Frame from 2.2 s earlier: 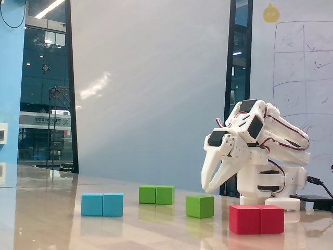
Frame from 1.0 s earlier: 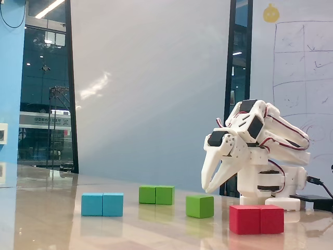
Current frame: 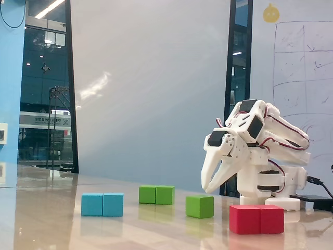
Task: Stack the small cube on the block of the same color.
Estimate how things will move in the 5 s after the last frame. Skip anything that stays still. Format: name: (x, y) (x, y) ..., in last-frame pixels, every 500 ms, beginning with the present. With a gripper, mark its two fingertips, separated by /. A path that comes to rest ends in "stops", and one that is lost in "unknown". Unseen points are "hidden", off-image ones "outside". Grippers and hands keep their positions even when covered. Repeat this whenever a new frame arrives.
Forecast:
gripper: (207, 191)/(207, 191) (198, 149)/(198, 149) (170, 149)/(170, 149) (176, 177)/(176, 177) (185, 180)/(185, 180) (197, 185)/(197, 185) (207, 187)/(182, 194) (209, 186)/(182, 193) (207, 200)/(179, 208) (206, 203)/(182, 210) (206, 203)/(193, 208)

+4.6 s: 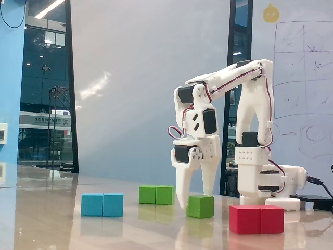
green cube: (200, 206) (200, 206) (179, 177) (160, 171) (145, 167) (147, 171) (149, 176) stops
gripper: (206, 203)/(186, 210) (206, 203)/(193, 208) (186, 176)/(171, 177) (153, 151)/(138, 149) (153, 166)/(139, 166) (156, 170)/(142, 171) (158, 175)/(144, 177) (158, 175)/(144, 177) (158, 176)/(141, 178) (161, 176)/(140, 179) (162, 178)/(139, 183)

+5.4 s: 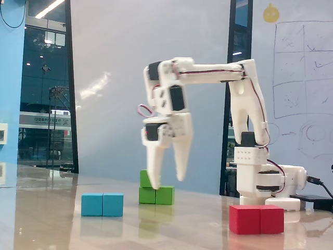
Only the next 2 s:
gripper: (182, 183)/(161, 190) (192, 166)/(171, 164) (200, 178)/(190, 173) (200, 189)/(200, 188) (200, 187)/(200, 187)

